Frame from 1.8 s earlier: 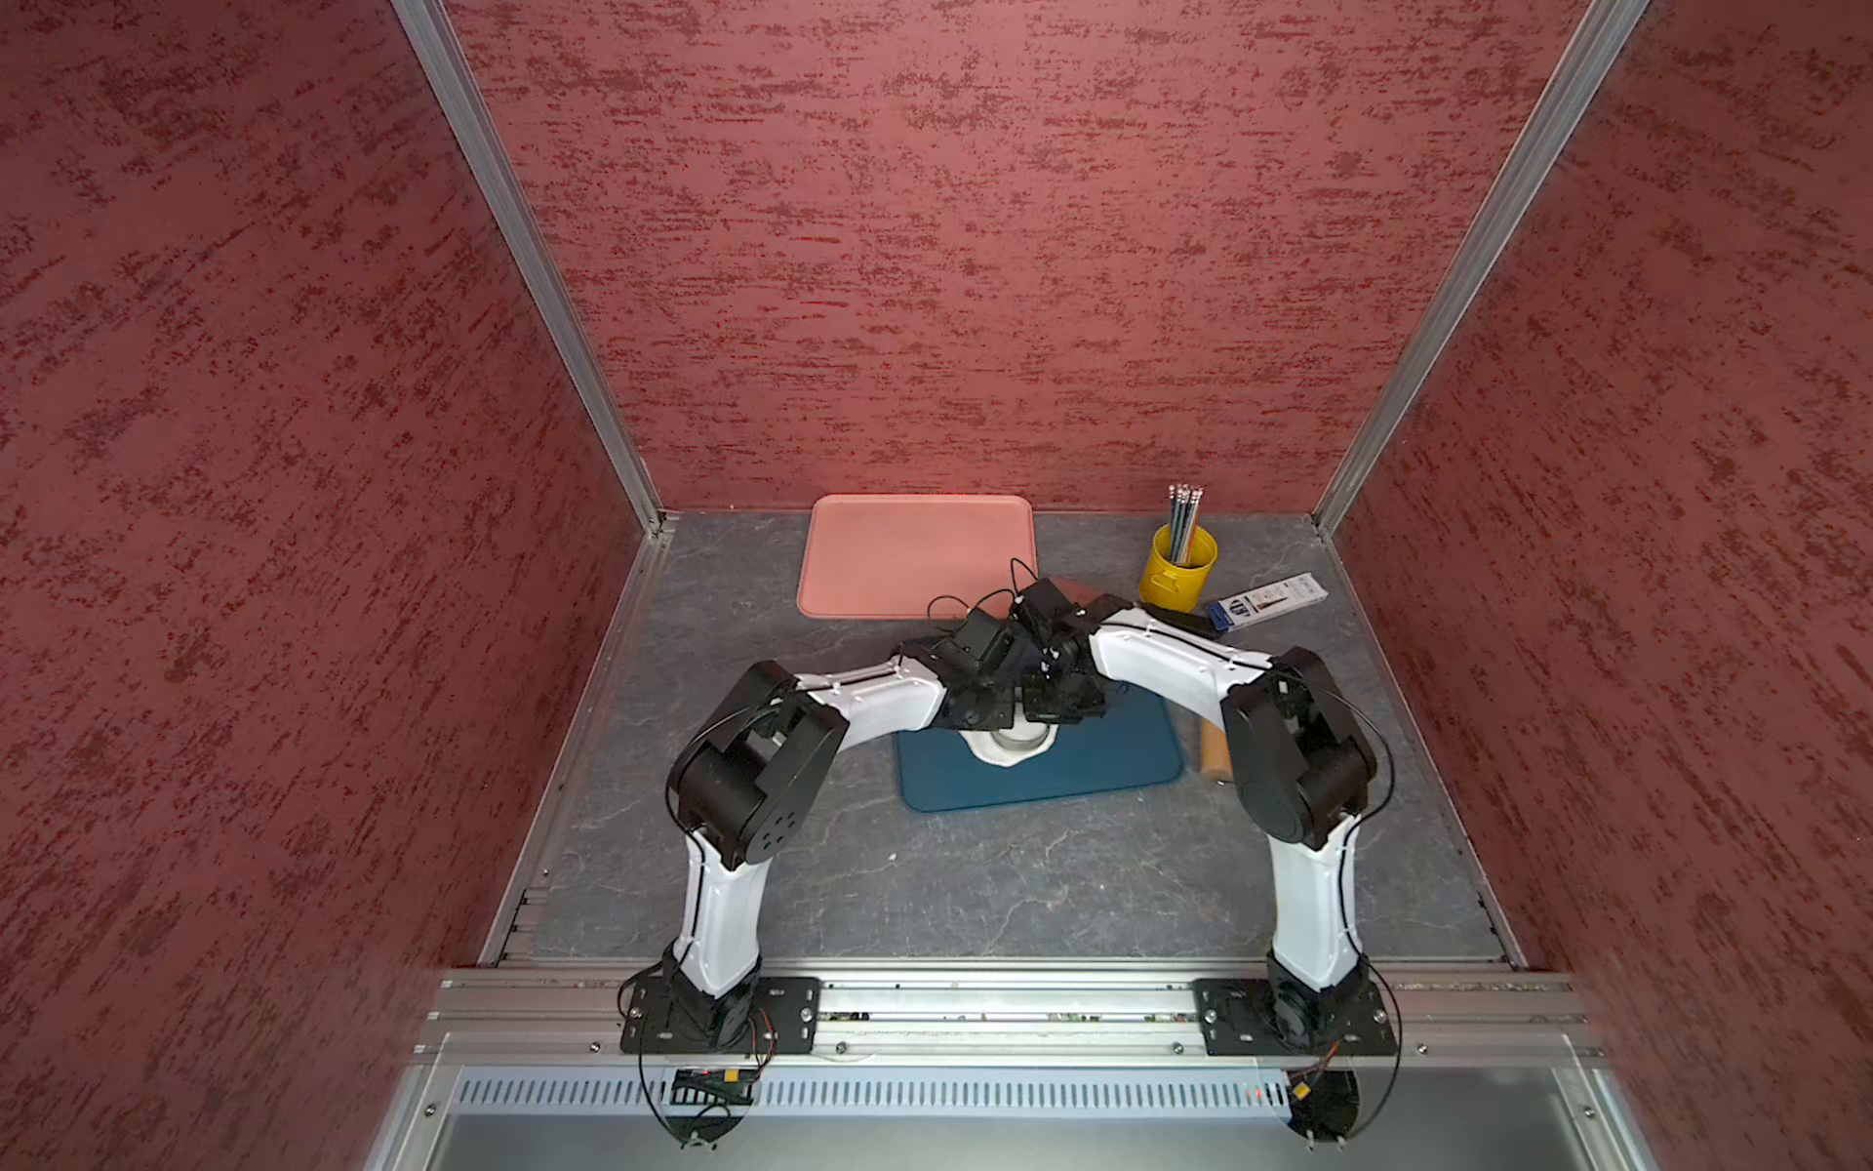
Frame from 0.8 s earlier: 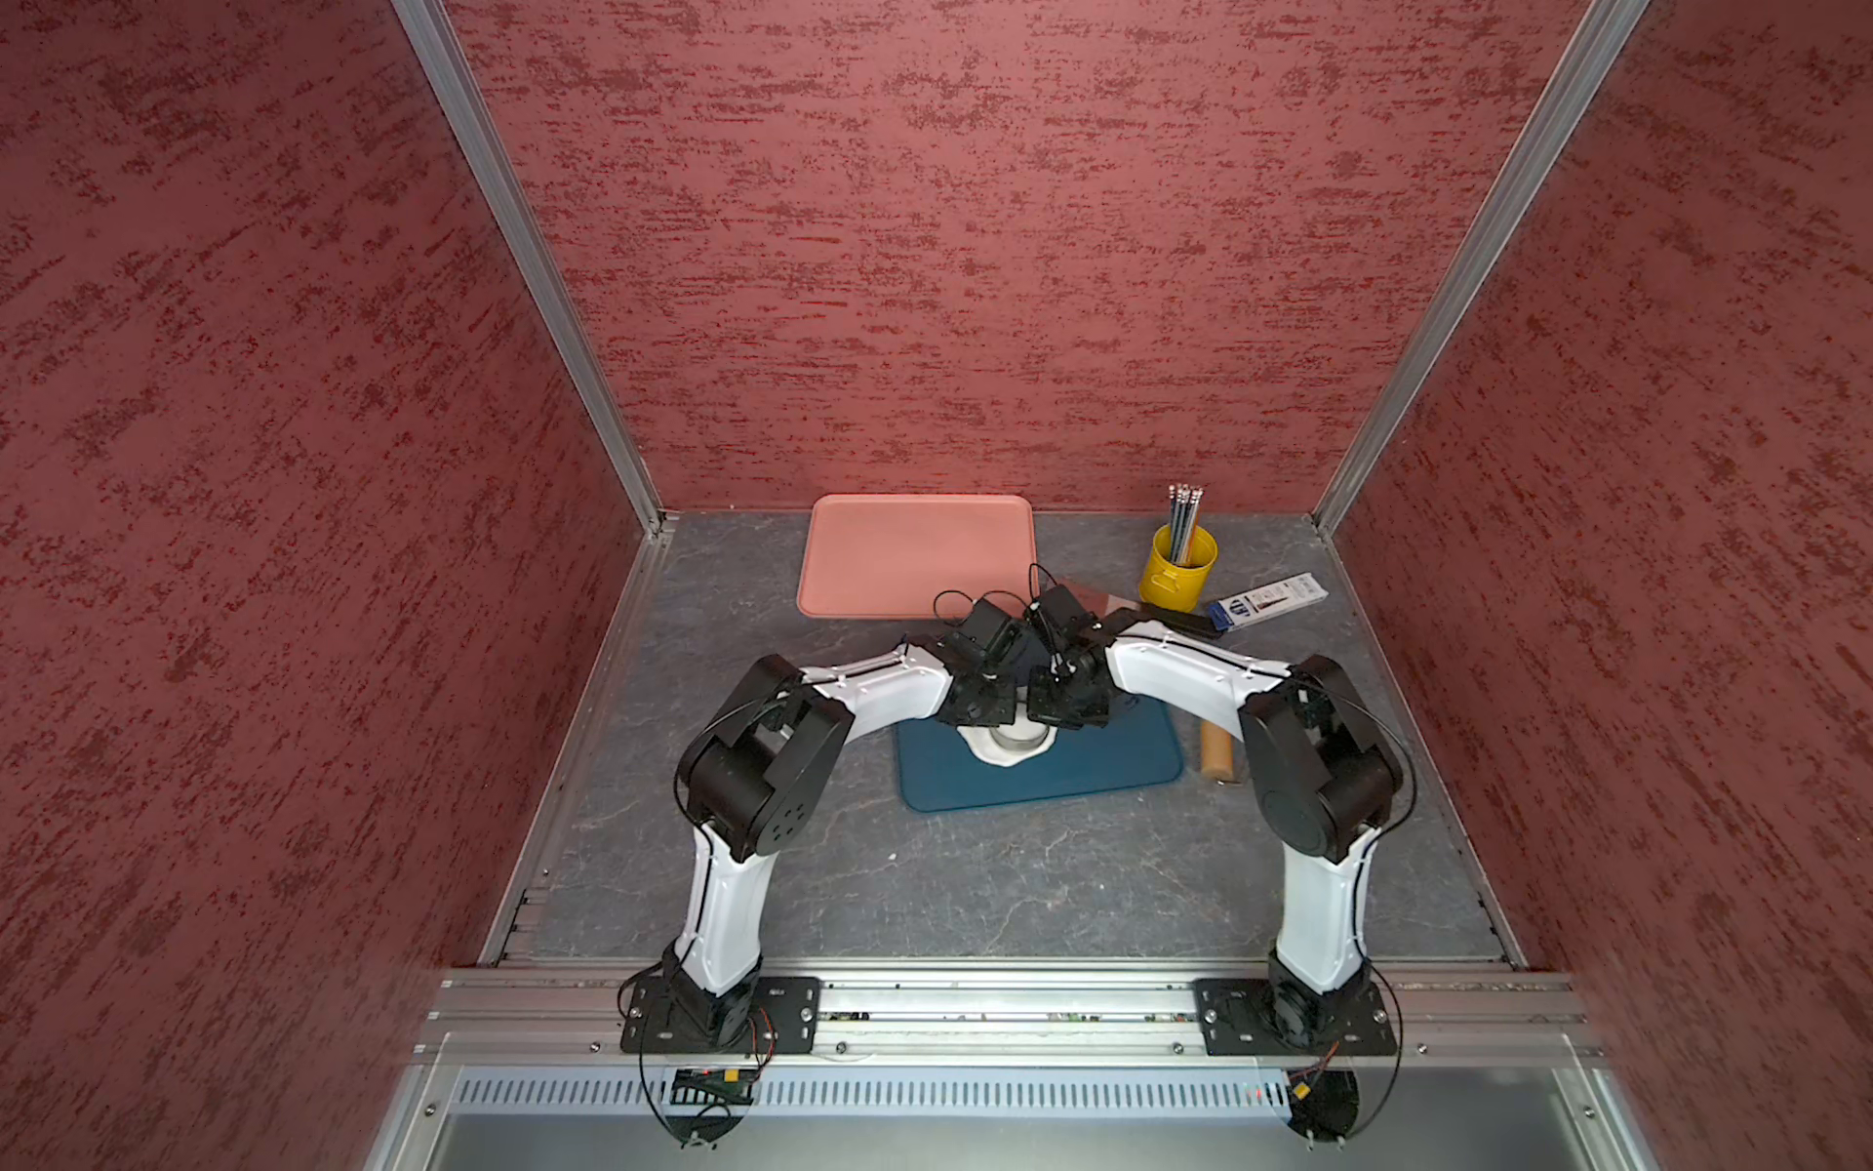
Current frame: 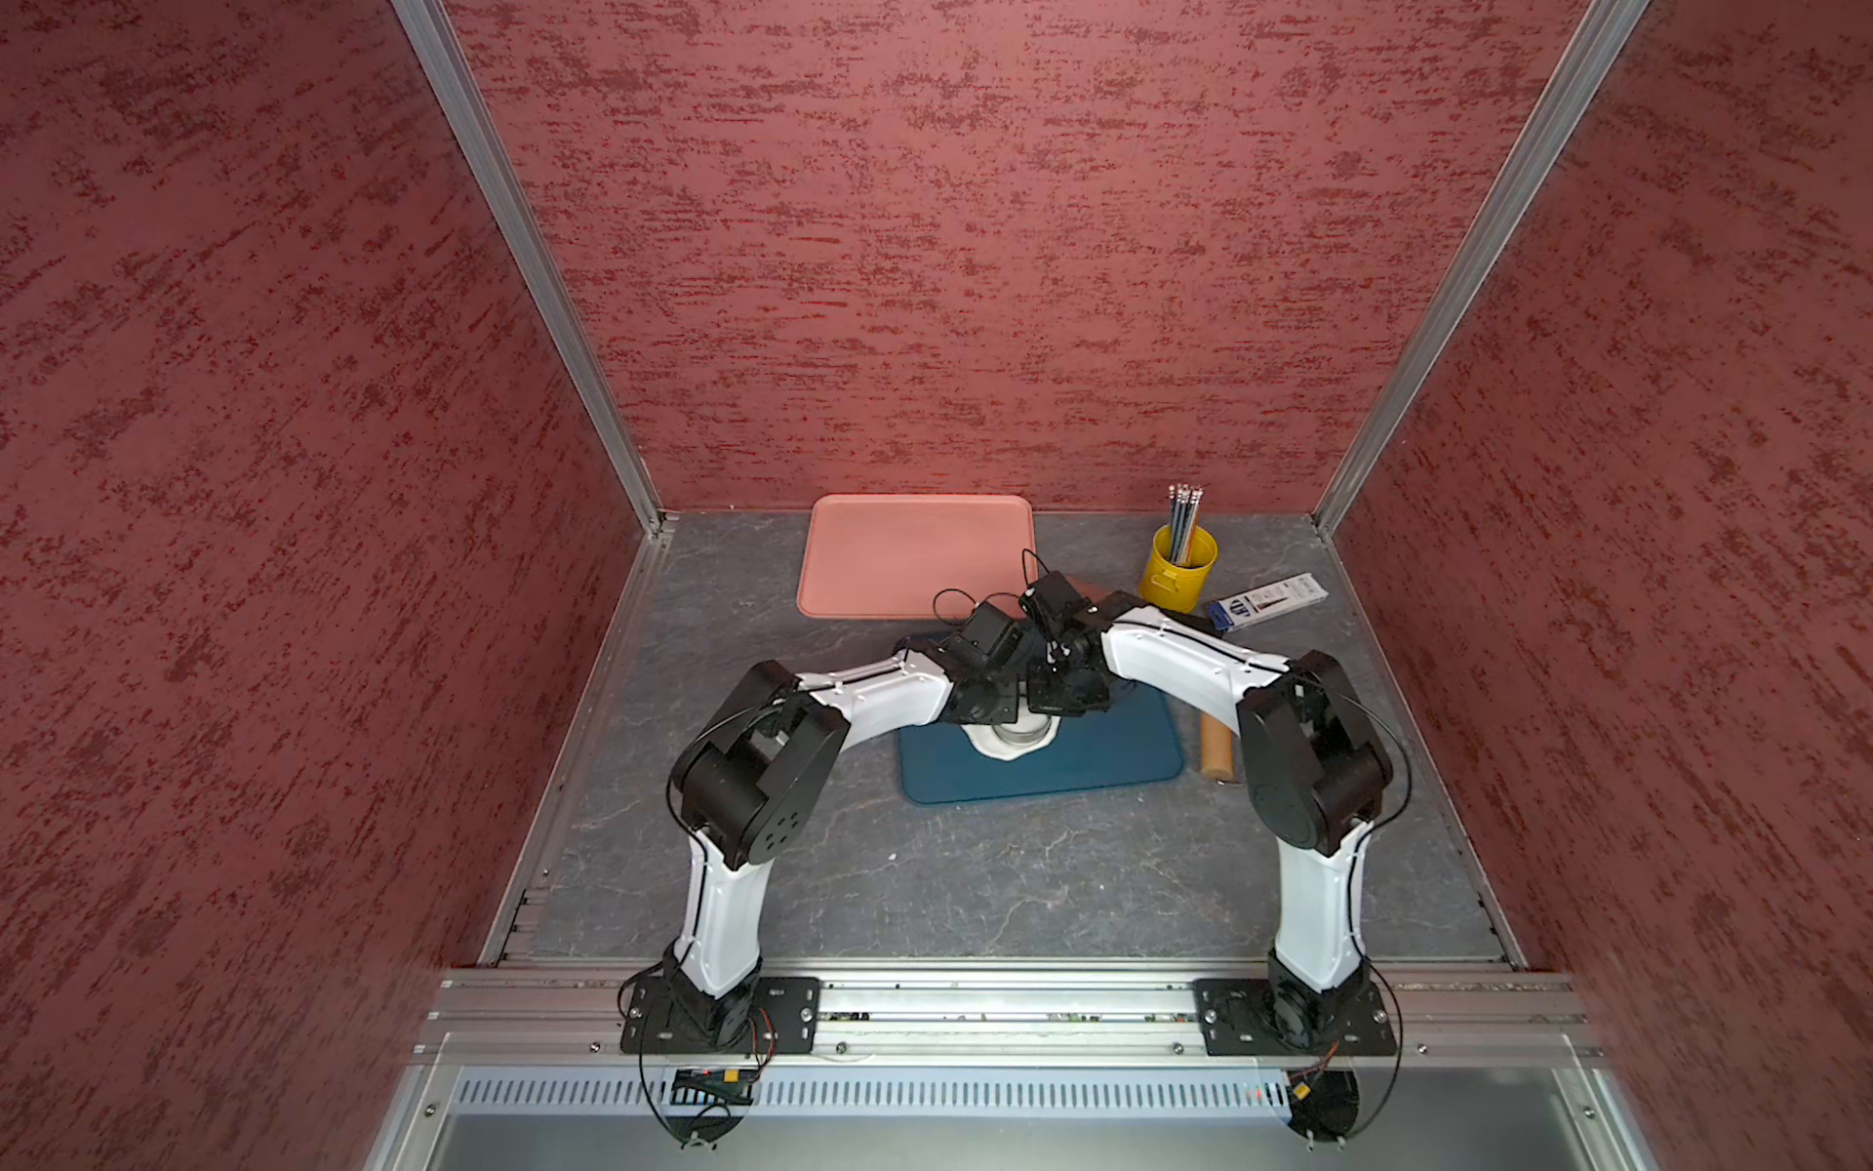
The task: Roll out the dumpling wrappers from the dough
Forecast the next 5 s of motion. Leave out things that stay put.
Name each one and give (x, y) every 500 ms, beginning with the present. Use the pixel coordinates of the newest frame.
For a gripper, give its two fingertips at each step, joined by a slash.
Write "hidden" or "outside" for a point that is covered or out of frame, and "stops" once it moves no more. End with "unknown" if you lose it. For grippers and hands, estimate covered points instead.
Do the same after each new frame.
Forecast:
metal ring cutter: (1021, 717) (1018, 716) (1048, 707) (1129, 683) (1194, 671) (1217, 694) stops
robot's left gripper: (995, 702)/(998, 702) (992, 699)/(995, 699) (1009, 642)/(1028, 643) (973, 621)/(1003, 622) (947, 651)/(977, 651) (928, 660)/(959, 659) (892, 681)/(929, 679) (880, 714)/(917, 713) (861, 717)/(897, 715) stops
robot's right gripper: (1050, 709)/(1052, 709) (1049, 705)/(1051, 705) (1076, 698)/(1077, 698) (1196, 681)/(1197, 681) (1222, 673)/(1224, 673) (1254, 707)/(1259, 709) (1218, 624)/(1262, 641) (1166, 610)/(1213, 620) (1153, 605)/(1204, 615) (1147, 600)/(1199, 610) (1147, 617)/(1196, 629)

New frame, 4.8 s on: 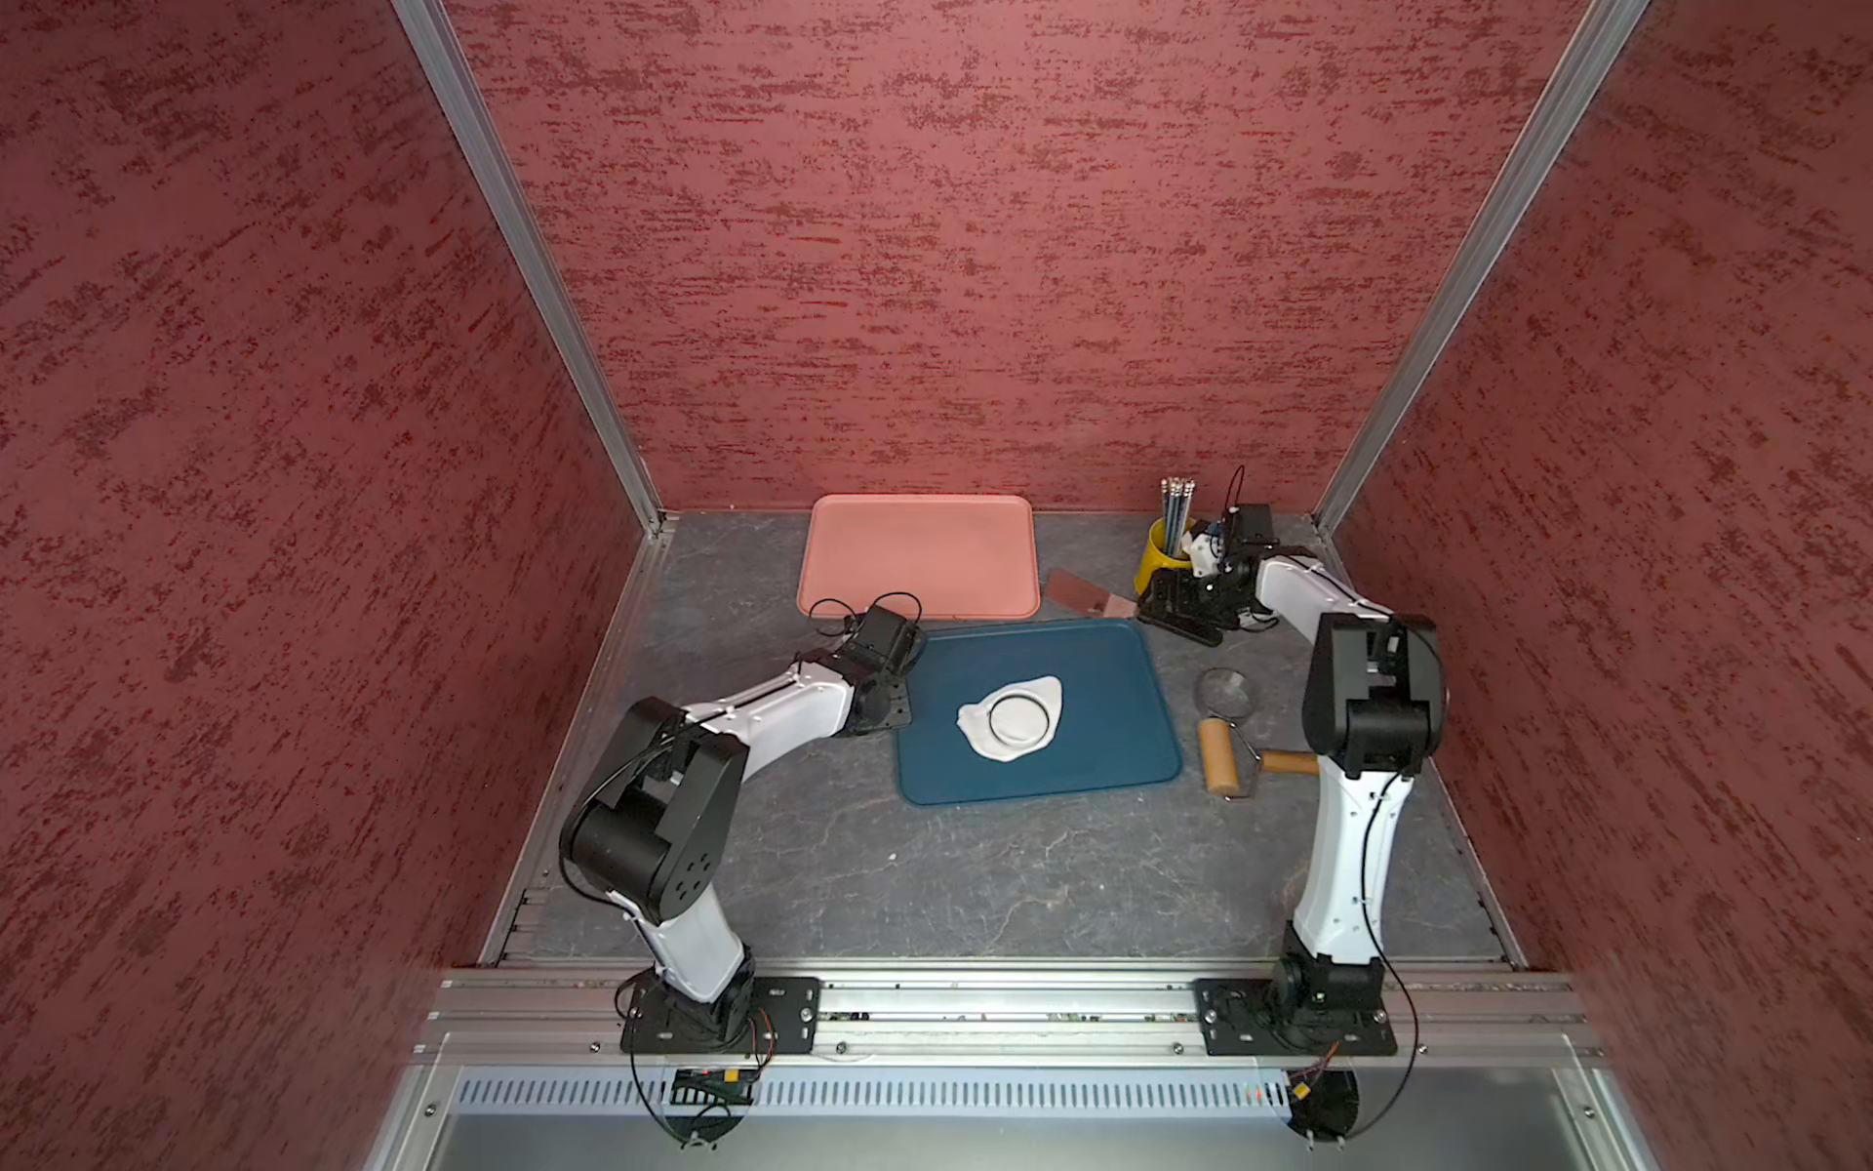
metal scraper with black handle: (1133, 606) (1133, 609) (1133, 611) (1133, 612) (1133, 612) (1133, 612) (1130, 612) (1144, 612) (1138, 615) (1133, 609) (1083, 618)
robot's left gripper: (858, 711)/(893, 707) (857, 703)/(892, 697) (862, 700)/(896, 694) (866, 699)/(899, 694) (871, 693)/(903, 685) (868, 693)/(900, 684) (864, 692)/(896, 682) (863, 690)/(896, 681) (871, 670)/(906, 658) (911, 662)/(950, 650) (1016, 652)/(1057, 634)
robot's right gripper: (1143, 603)/(1193, 614) (1151, 643)/(1198, 651) (1149, 626)/(1204, 635) (1140, 579)/(1195, 588) (1157, 627)/(1205, 631) (1156, 651)/(1201, 653) (1150, 659)/(1179, 658) (1150, 660)/(1171, 658) (1143, 649)/(1164, 648) (1138, 642)/(1160, 642) (1097, 655)/(1118, 655)

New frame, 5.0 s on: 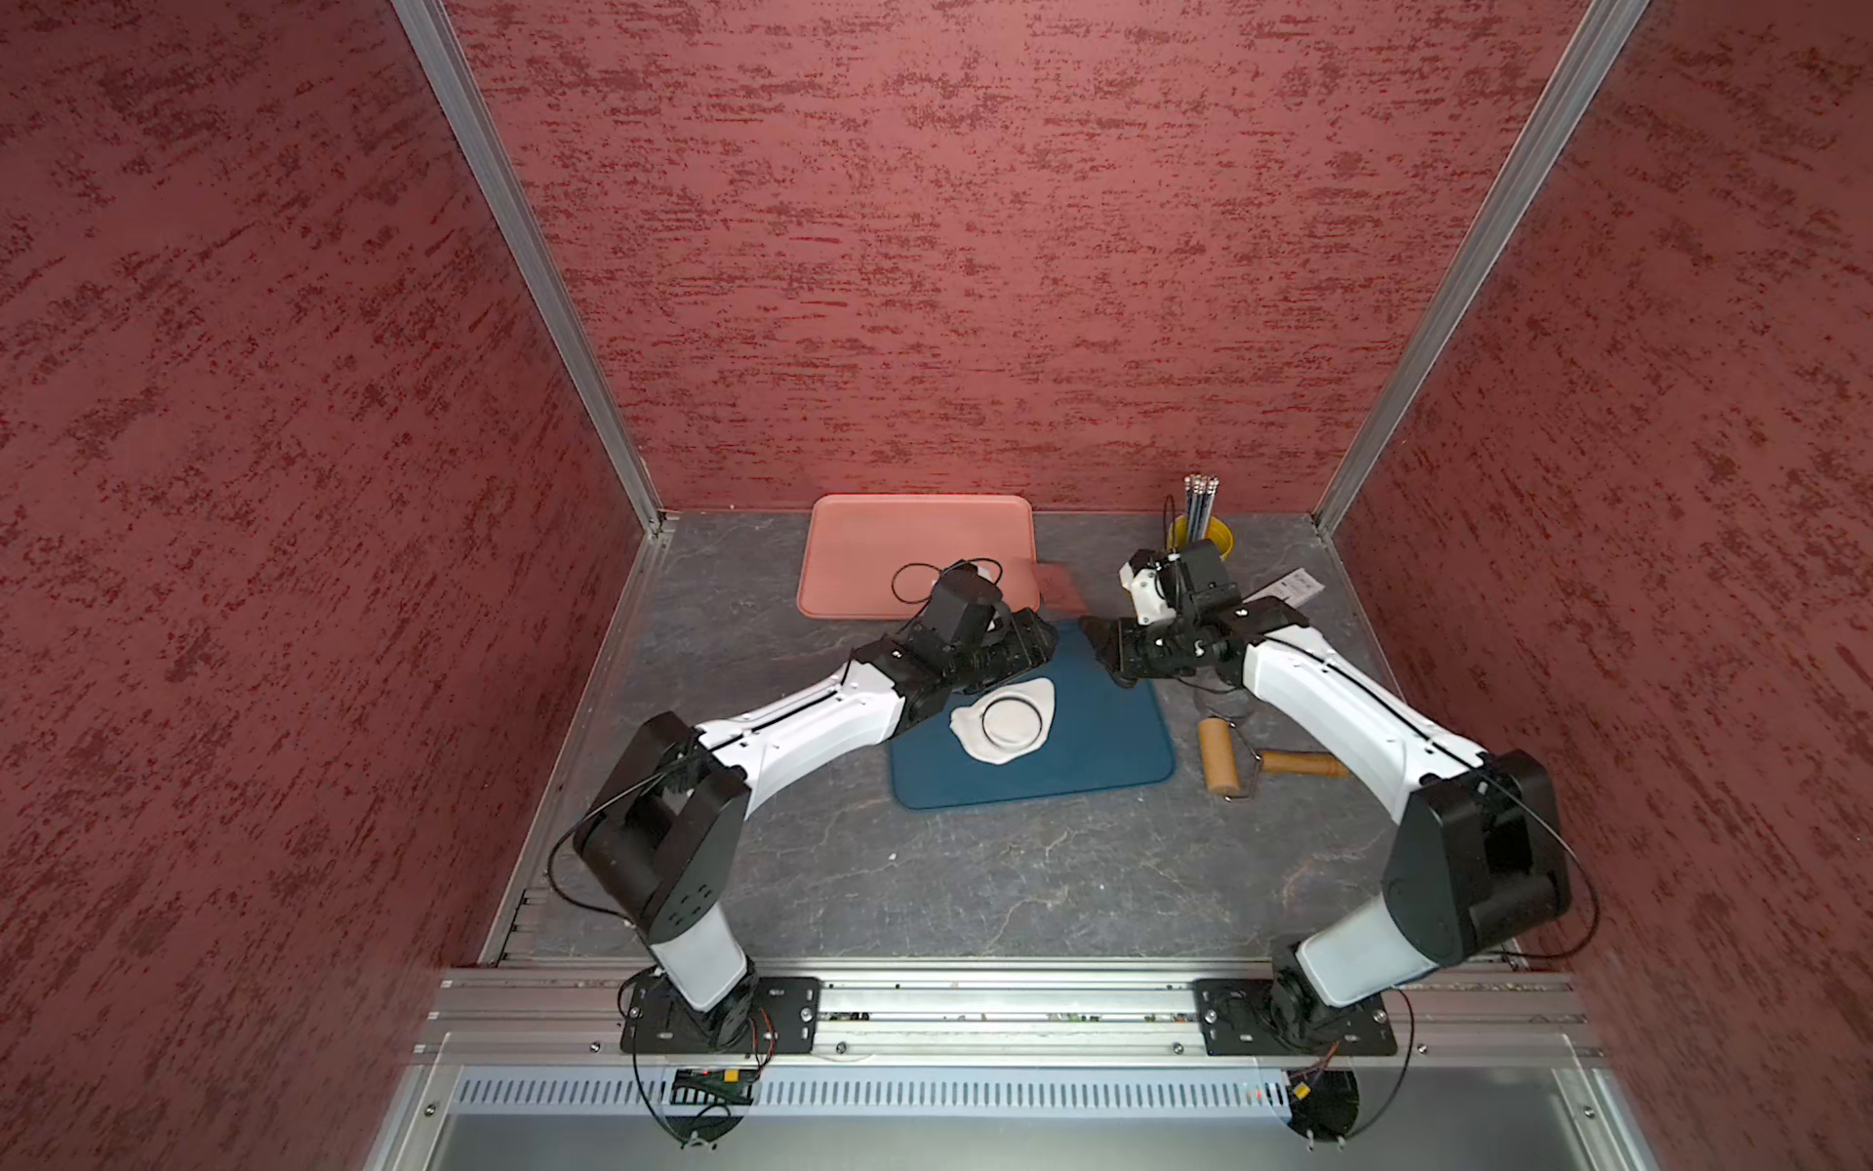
metal scraper with black handle: (1083, 618) (1049, 610) (1018, 591) (1013, 547) (1010, 536) (1024, 577) (1045, 650) (1054, 688) stops
robot's left gripper: (1016, 652)/(1057, 634) (1054, 639)/(1070, 627) (1038, 604)/(1046, 597) (1038, 558)/(1044, 551) (1040, 552)/(1045, 544) (992, 578)/(1030, 569) (990, 600)/(1029, 663) (1057, 644)/(1067, 697) (1067, 656)/(1076, 682) (1063, 634)/(1081, 651) (1068, 631)/(1085, 647)
robot's right gripper: (1097, 655)/(1118, 655) (1056, 669)/(1076, 667) (1038, 639)/(1070, 643) (1034, 609)/(1039, 623) (1037, 603)/(1038, 609) (1047, 617)/(1051, 623) (1064, 674)/(1072, 678) (1068, 696)/(1077, 698) (1056, 645)/(1089, 652) (1050, 613)/(1087, 616) (1042, 610)/(1054, 611)

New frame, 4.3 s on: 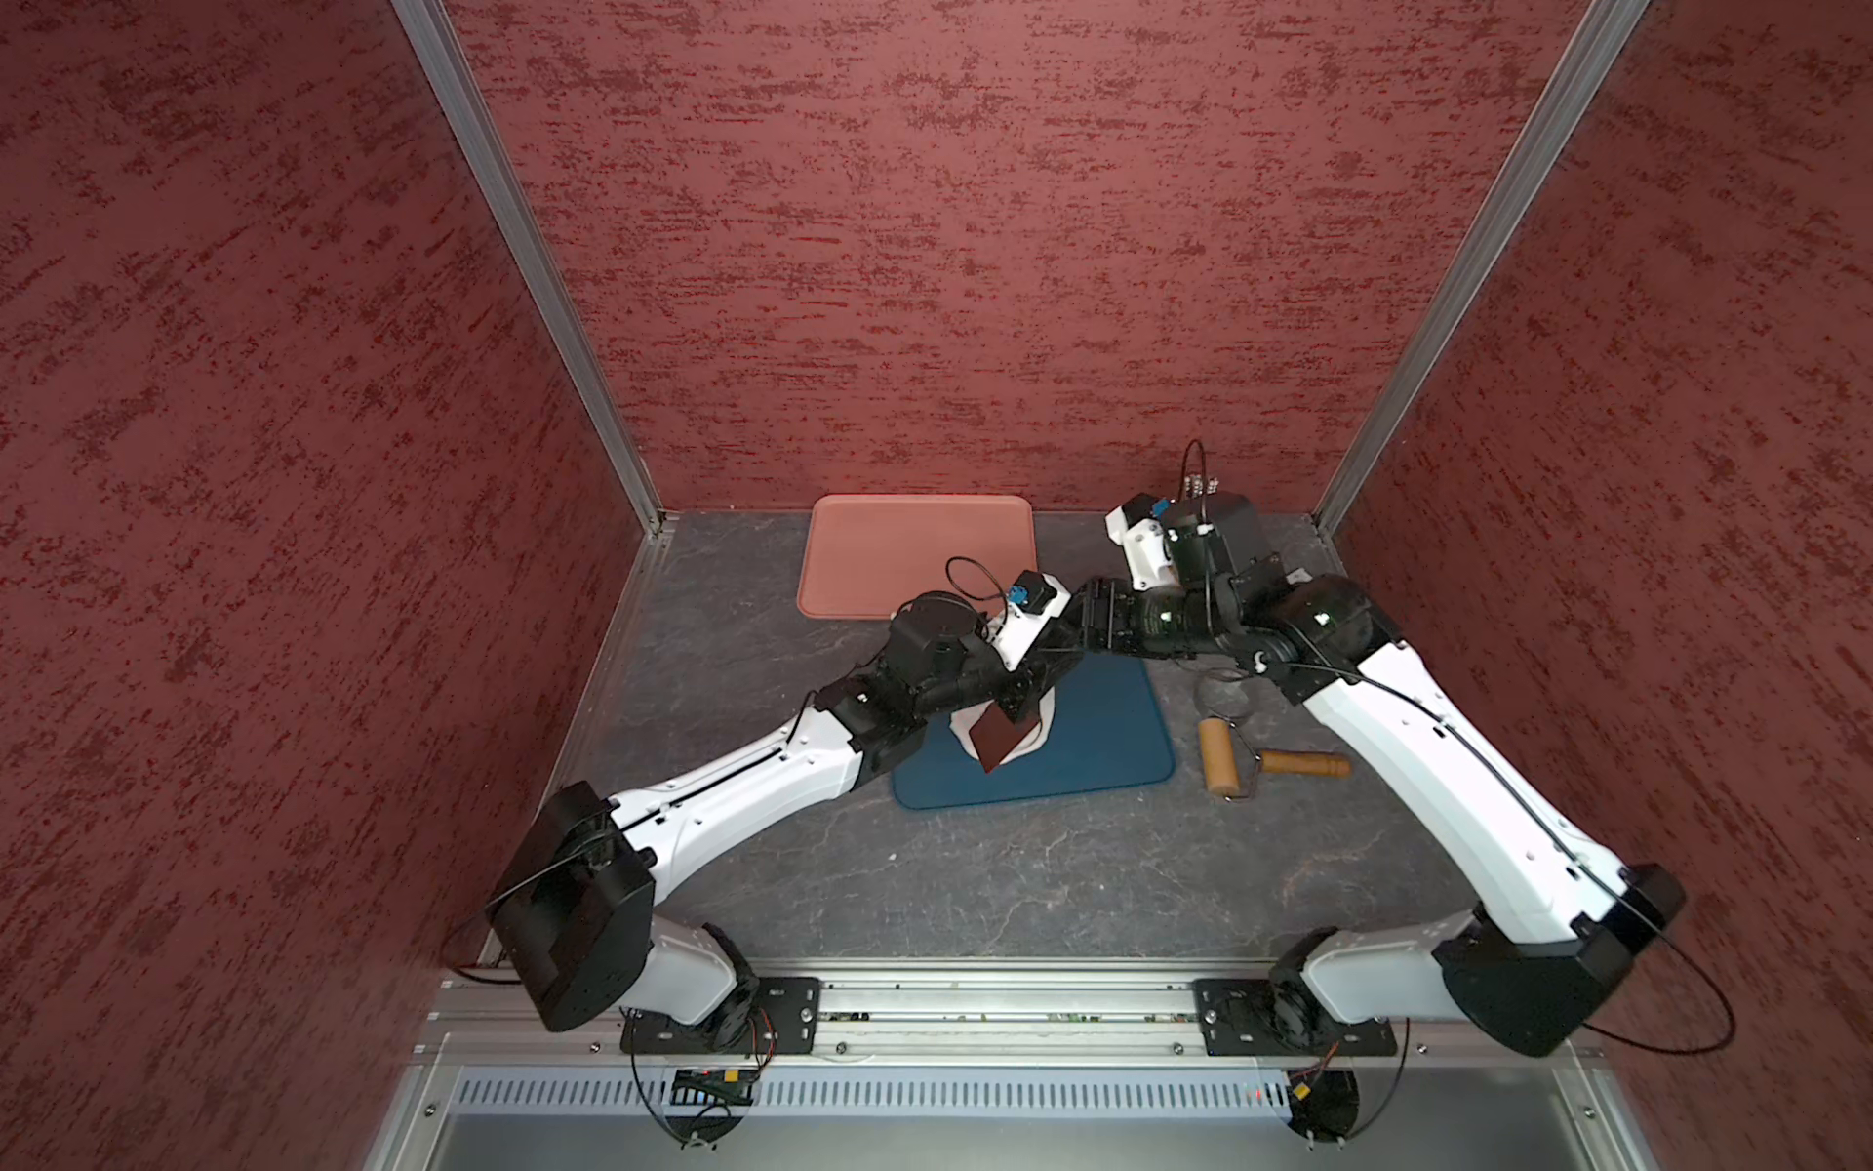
robot's left gripper: (1065, 634)/(1081, 654) (1070, 633)/(1087, 650) (1034, 618)/(1073, 648) (875, 725)/(907, 720) (877, 759)/(899, 755) (884, 760)/(900, 757) stops
robot's right gripper: (1053, 617)/(1091, 621) (1044, 614)/(1067, 615) (1073, 601)/(1086, 600) (1033, 624)/(1044, 620) (1013, 645)/(1023, 639) (1002, 649)/(1012, 642) (996, 657)/(1006, 650) (991, 659)/(1000, 652) (977, 669)/(986, 660) (977, 662)/(988, 655) (973, 677)/(984, 670)

